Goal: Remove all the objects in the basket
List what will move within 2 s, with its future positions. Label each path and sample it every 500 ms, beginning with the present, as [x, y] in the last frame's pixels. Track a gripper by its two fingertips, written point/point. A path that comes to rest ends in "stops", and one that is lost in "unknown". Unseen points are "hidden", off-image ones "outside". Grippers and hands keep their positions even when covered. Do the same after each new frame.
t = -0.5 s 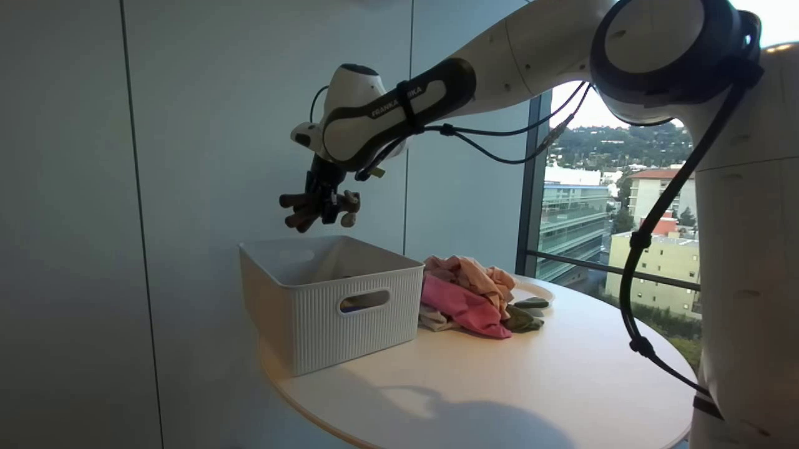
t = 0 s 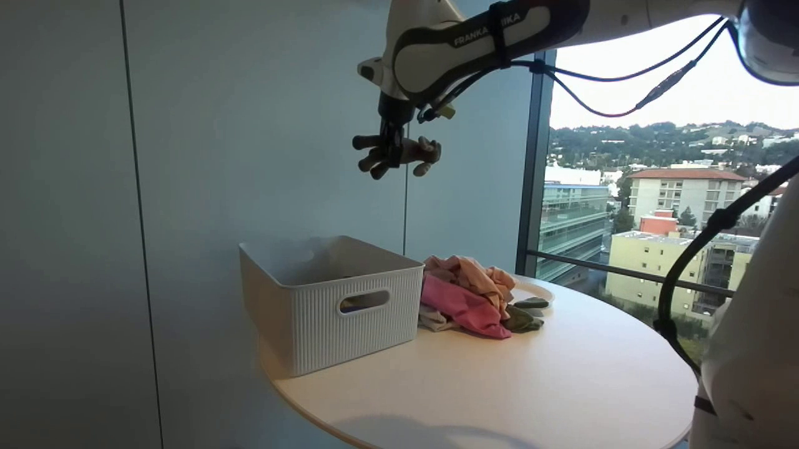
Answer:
brown plush animal toy: [397, 153] [464, 197] [481, 249] [481, 266] [483, 276]
gripper: [388, 161]/[388, 163] [458, 206]/[458, 208] [459, 253]/[457, 258] [470, 220]/[459, 233] [486, 187]/[471, 201]

